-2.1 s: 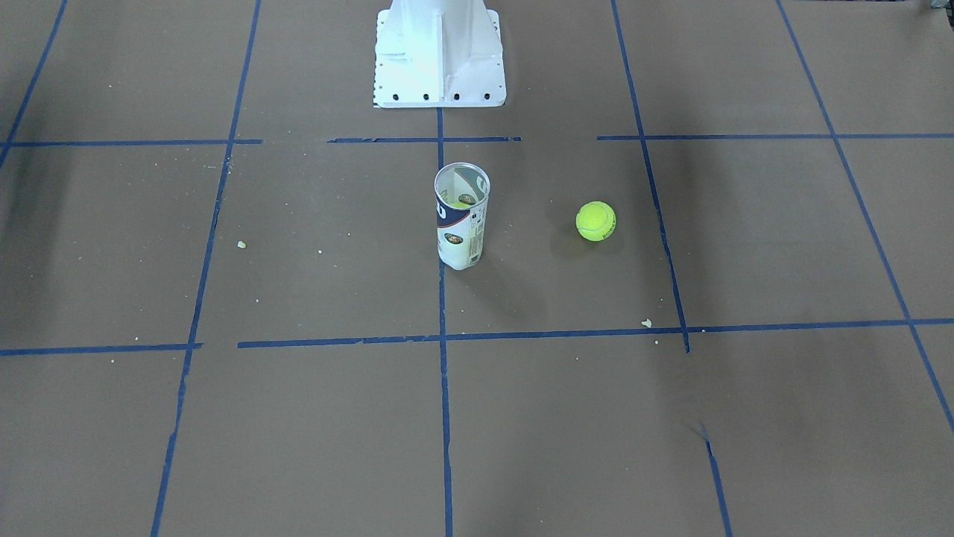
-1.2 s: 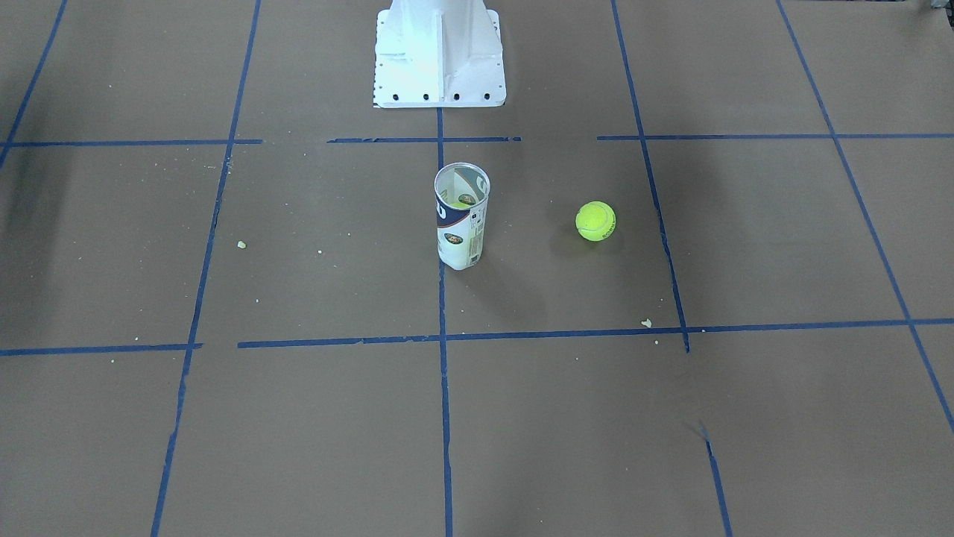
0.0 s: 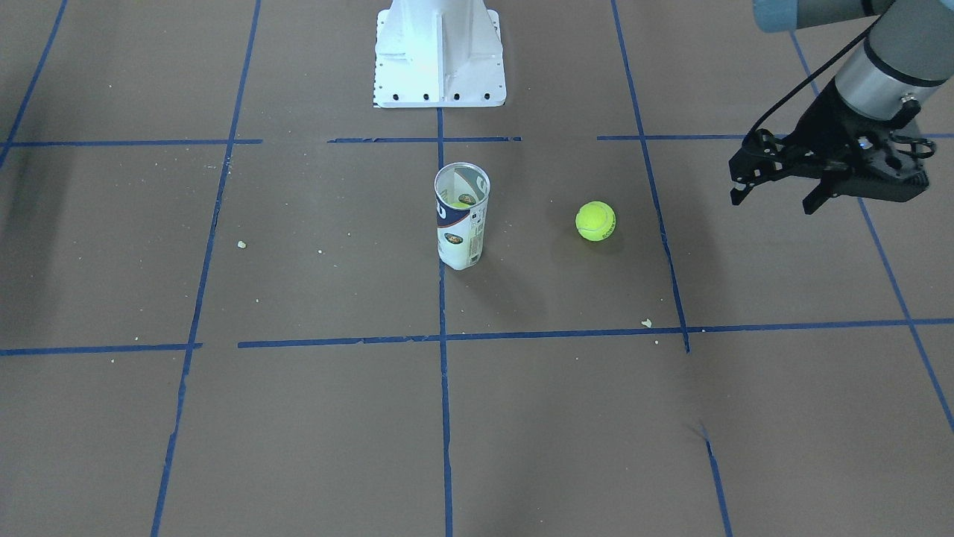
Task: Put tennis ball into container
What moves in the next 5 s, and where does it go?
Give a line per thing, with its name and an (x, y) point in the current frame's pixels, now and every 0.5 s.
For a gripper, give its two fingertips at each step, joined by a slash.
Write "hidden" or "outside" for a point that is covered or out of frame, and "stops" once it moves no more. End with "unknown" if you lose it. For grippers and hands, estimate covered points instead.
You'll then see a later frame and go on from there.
yellow tennis ball: (595, 221) (595, 221) (595, 221) (595, 221) (595, 221) (595, 221) (595, 221) (595, 221) (595, 221) (598, 213) (612, 195)
robot's left gripper: (810, 211)/(742, 203) (735, 207)/(673, 204) (669, 200)/(614, 205) (641, 210)/(591, 218) (630, 216)/(581, 223) (625, 220)/(577, 227) (626, 229)/(578, 235) (625, 229)/(577, 235) (622, 230)/(579, 235) (612, 226)/(581, 229) (646, 202)/(610, 205)

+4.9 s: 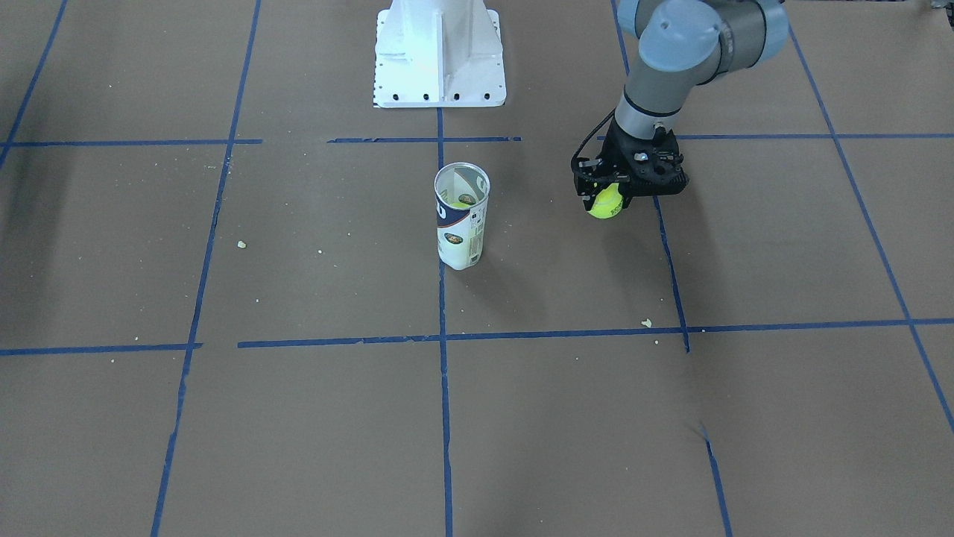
yellow tennis ball: (604, 198) (672, 170) (607, 145) (541, 150) (478, 161) (464, 163) (462, 171) (462, 181) (462, 190) stops
robot's left gripper: (638, 204)/(603, 207) (700, 183)/(657, 188) (639, 157)/(594, 161) (525, 158)/(484, 164) (495, 171)/(454, 177) (484, 173)/(444, 177) (476, 182)/(435, 187) (482, 192)/(441, 197) (497, 185)/(438, 191) (506, 166)/(441, 169) (590, 184)/(523, 176)

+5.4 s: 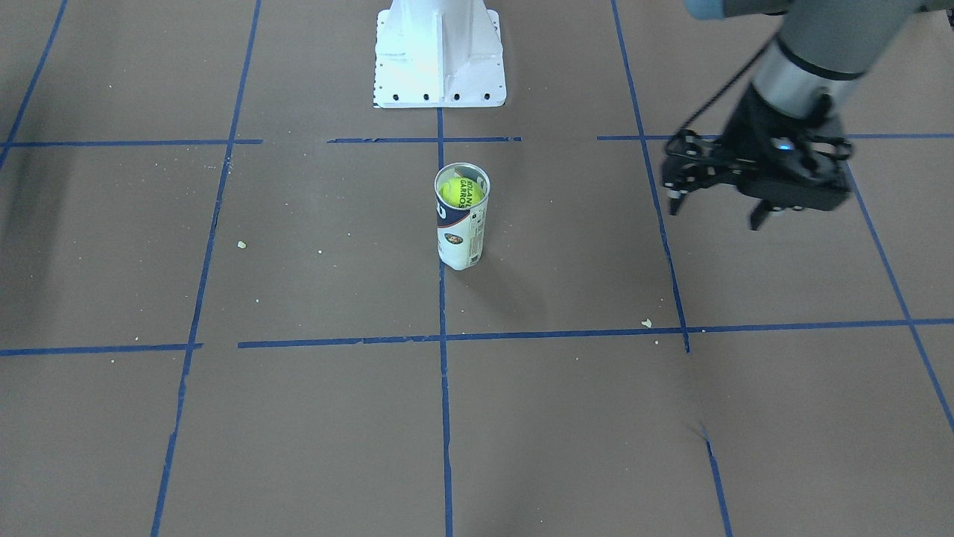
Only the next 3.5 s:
robot's left gripper: (764, 229)/(689, 216) outside outside outside outside outside outside outside

